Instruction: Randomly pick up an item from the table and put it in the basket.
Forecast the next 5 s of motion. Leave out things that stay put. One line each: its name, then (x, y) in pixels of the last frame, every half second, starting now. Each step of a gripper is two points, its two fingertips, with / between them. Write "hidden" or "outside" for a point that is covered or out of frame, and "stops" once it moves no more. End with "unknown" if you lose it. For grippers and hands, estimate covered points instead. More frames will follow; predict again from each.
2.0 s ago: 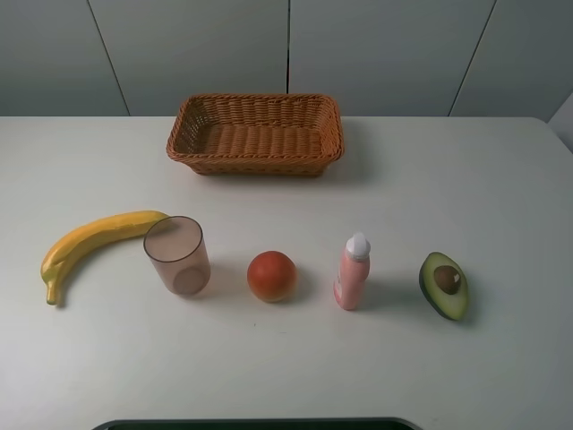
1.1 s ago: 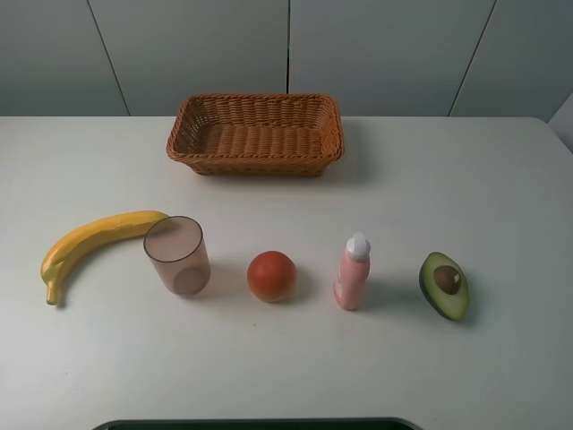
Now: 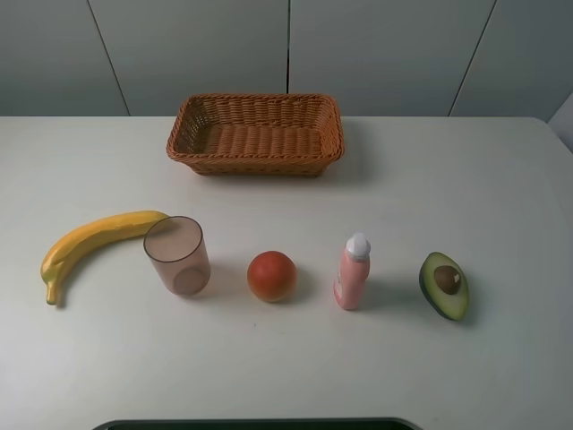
halved avocado with pit: (444, 286) (444, 286) (444, 286) (444, 286) (444, 286) (444, 286) (444, 286) (448, 286) (401, 197) (351, 104) (295, 109)
black robot gripper: outside outside (525, 147)/(558, 151) (449, 238)/(522, 241) (433, 275)/(502, 272) (419, 287)/(485, 280) (414, 297)/(479, 290) (423, 294)/(469, 288) (378, 203)/(420, 196) (330, 108)/(370, 100) (274, 113)/(310, 106)

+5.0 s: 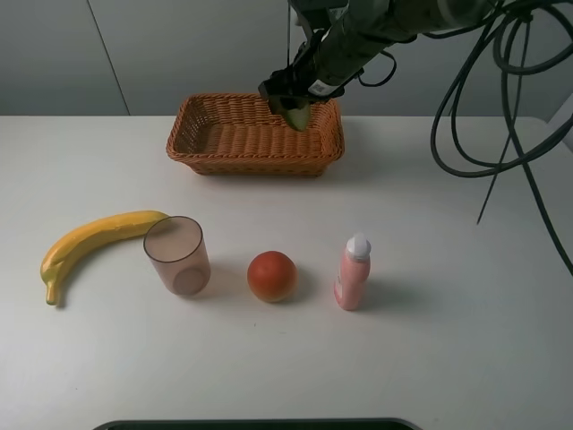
halved avocado with pit: (295, 109) (287, 133) (285, 138) (275, 141) stops
black robot gripper: (274, 113)/(310, 106) (268, 135)/(303, 128) (260, 142)/(309, 131) (260, 119)/(312, 105) (269, 77)/(325, 59) outside outside outside outside outside outside

